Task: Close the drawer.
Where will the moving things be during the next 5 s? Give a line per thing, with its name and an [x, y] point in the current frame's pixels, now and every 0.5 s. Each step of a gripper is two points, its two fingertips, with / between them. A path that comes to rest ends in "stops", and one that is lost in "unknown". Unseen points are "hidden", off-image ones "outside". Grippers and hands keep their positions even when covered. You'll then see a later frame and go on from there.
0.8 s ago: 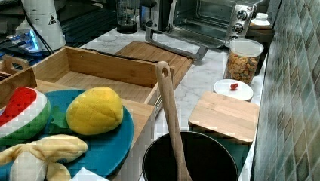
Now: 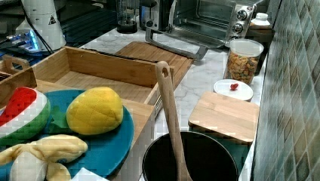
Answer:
wooden drawer: [102, 81] [102, 81] [102, 81] [102, 81] [102, 81] [102, 81] [102, 81] [102, 81] [99, 83] [94, 87] hidden
robot gripper: outside outside outside [149, 21]/[151, 21] [147, 31]/[149, 31] [144, 44]/[147, 43] [140, 53]/[143, 53] [133, 58]/[136, 58] [128, 62]/[131, 62] [123, 67]/[126, 67] [110, 78]/[114, 78]

